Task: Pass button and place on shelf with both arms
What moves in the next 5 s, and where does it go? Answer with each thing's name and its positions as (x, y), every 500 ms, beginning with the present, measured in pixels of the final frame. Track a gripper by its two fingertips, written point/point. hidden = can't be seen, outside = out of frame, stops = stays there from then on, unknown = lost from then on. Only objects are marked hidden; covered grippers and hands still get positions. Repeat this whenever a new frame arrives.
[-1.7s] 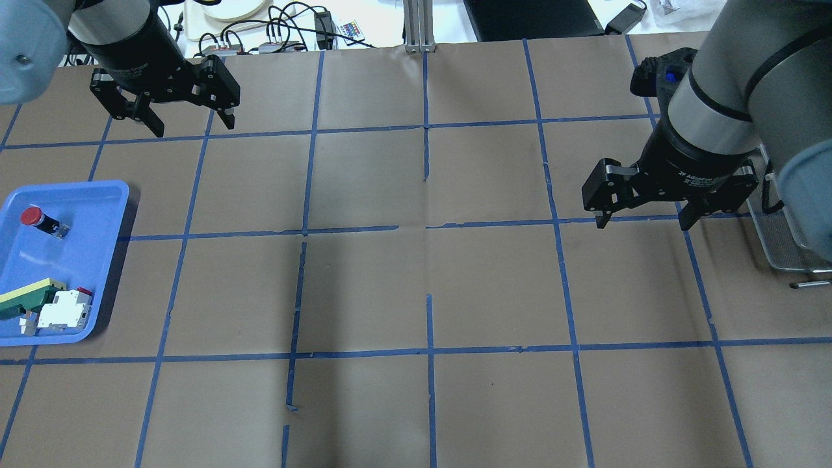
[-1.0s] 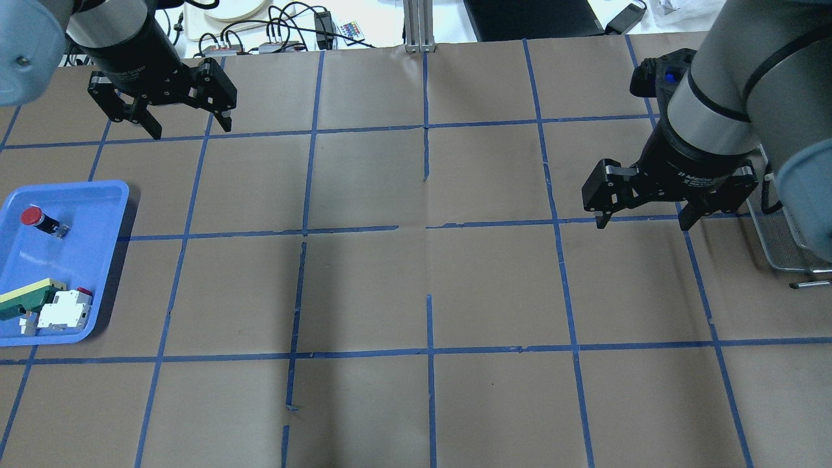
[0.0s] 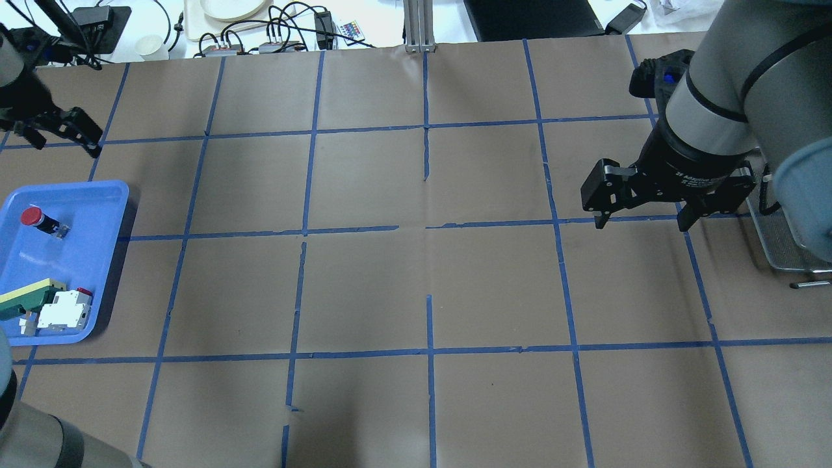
red push button: (44, 222) (44, 222) (44, 222) (48, 216) (55, 207) (67, 197) (190, 150) (290, 116) (354, 115) (411, 123) (425, 128)
robot's left gripper: (43, 145)/(94, 153) (5, 173)/(46, 187) (14, 205)/(48, 219) (23, 216)/(53, 228) (29, 217)/(44, 223) (54, 196)/(70, 200) (178, 159)/(191, 156) (286, 119)/(293, 102) (358, 127)/(361, 106) (405, 134)/(410, 112) (419, 139)/(423, 118)
robot's right gripper: (602, 222)/(679, 225) (602, 225)/(678, 228) (602, 225)/(678, 229) (601, 226)/(676, 229) (601, 225)/(676, 229) (602, 224)/(677, 229) (592, 201)/(661, 224) (546, 142)/(588, 197) (528, 89)/(541, 157) (517, 73)/(518, 137) (507, 67)/(500, 129)

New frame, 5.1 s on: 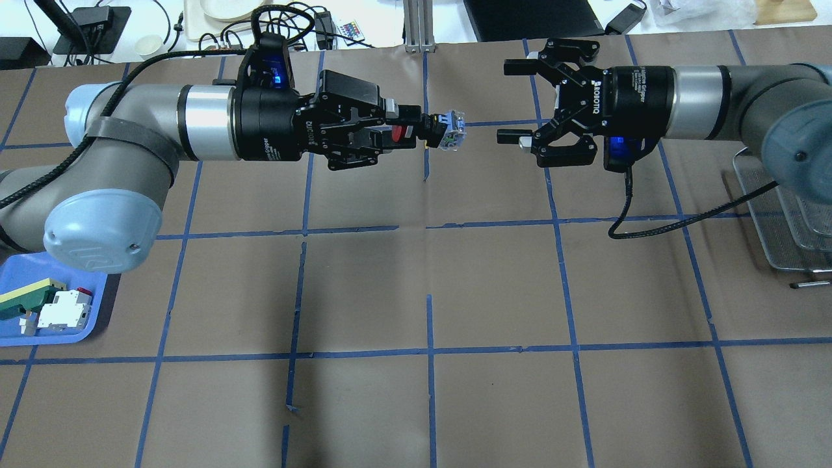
robot's right gripper: (503, 71)/(496, 134) (485, 90)/(480, 151) (467, 100)/(463, 160) (454, 110)/(451, 170) (447, 123)/(446, 184) (450, 129)/(451, 190) (452, 131)/(453, 194) (449, 134)/(449, 197) (447, 136)/(448, 196) (461, 126)/(460, 188) (462, 128)/(461, 189)

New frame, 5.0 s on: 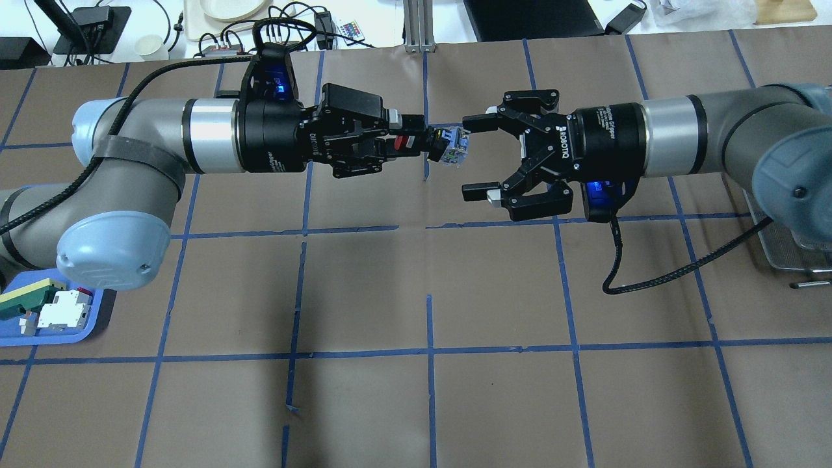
red push button: (433, 143) (433, 143) (432, 145) (431, 146) (429, 148) (422, 147) (435, 139) (448, 130) (468, 122) (539, 125) (667, 156)
robot's left gripper: (425, 147)/(429, 127) (425, 147)/(429, 128) (425, 147)/(429, 128) (425, 147)/(429, 128) (425, 147)/(429, 128) (425, 147)/(429, 128) (426, 146)/(429, 129) (421, 145)/(426, 121) (395, 142)/(400, 90) (325, 137)/(332, 87) (262, 141)/(291, 105)
robot's right gripper: (463, 128)/(462, 189) (457, 131)/(455, 193) (445, 145)/(444, 207) (444, 143)/(442, 206) (441, 143)/(438, 198) (435, 141)/(432, 171) (435, 139)/(432, 163) (440, 130)/(438, 154) (478, 114)/(476, 138) (549, 108)/(553, 137) (663, 175)/(687, 188)

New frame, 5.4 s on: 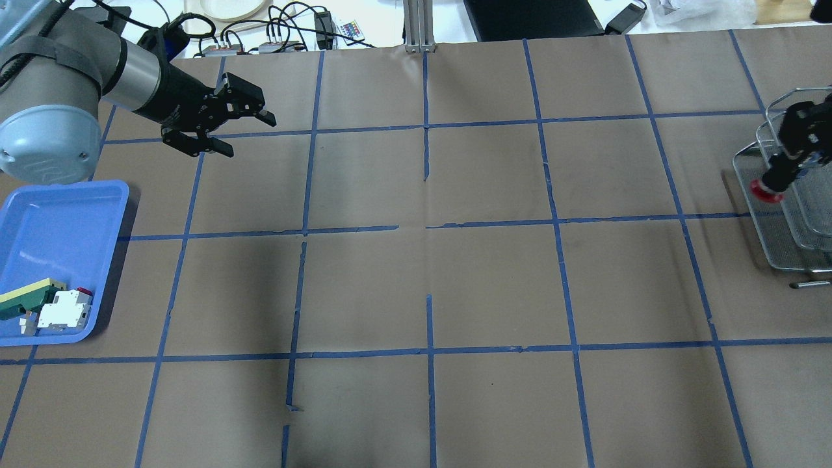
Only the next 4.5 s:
red push button: (783, 175) hidden hidden hidden (829, 155) (828, 157) (828, 157) (828, 157) (828, 157) hidden
robot's left gripper: (234, 150)/(273, 122) (202, 144)/(253, 128) (170, 119)/(233, 116) (159, 137)/(224, 136) (157, 136)/(222, 134) (161, 134)/(224, 132) stops
robot's right gripper: (793, 165)/(821, 161) outside outside outside outside outside outside outside (682, 177)/(762, 179) (583, 211)/(662, 210)

